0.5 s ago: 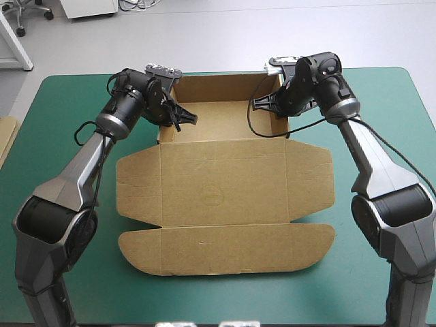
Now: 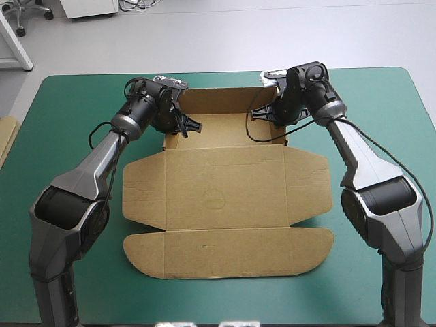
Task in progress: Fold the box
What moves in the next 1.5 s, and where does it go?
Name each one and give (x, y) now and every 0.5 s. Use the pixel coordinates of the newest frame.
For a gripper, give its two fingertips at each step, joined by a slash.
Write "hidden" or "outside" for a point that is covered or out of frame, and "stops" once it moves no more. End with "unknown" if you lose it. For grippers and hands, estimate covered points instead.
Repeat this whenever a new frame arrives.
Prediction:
right gripper: (279, 125)/(275, 125) (278, 128)/(274, 129) (278, 130)/(273, 131) (279, 129)/(268, 131)

